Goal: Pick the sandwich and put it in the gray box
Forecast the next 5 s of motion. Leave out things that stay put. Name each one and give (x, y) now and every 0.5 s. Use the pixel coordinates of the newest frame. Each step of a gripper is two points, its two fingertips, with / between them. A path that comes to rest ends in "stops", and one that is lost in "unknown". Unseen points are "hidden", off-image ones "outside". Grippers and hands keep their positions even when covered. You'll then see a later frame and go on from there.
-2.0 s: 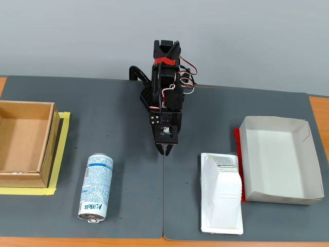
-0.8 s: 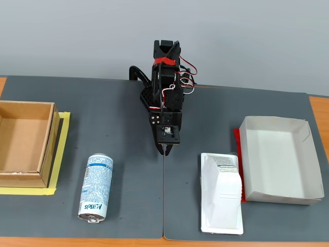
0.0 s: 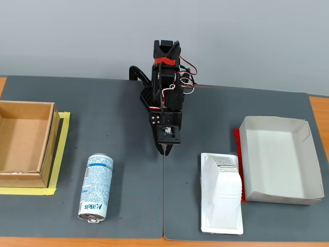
gripper: (165, 155)/(165, 155) (173, 155)/(173, 155) (182, 149)/(182, 149) (197, 152)/(197, 152) (224, 157)/(224, 157) (235, 169)/(235, 169) (236, 164)/(236, 165) (236, 165)/(224, 170) (238, 165)/(225, 170) (236, 166)/(218, 175) (236, 171)/(219, 181)

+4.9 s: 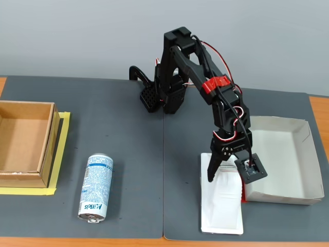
white packaged sandwich: (222, 192) (223, 192) (224, 192) (233, 190) (242, 187) (266, 171) (286, 159) (295, 158) (300, 160) (303, 162) (290, 173)
gripper: (235, 170)/(218, 179) (233, 174)/(216, 183) (230, 176)/(225, 179) (231, 176)/(226, 178) (241, 167)/(236, 169) (256, 147)/(251, 150) (283, 135)/(279, 139) (294, 134)/(292, 138) (301, 141)/(299, 145) (304, 142)/(302, 146) (305, 143)/(297, 156)

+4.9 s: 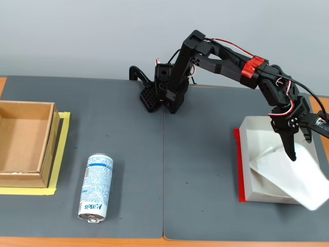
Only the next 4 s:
white packaged sandwich: (291, 174) (287, 170) (284, 168) stops
gripper: (305, 143)/(298, 155) (305, 143)/(297, 156) (299, 148)/(299, 148) (241, 160)/(241, 160) (192, 154)/(192, 154) (180, 152)/(180, 152) (175, 157)/(175, 157) stops

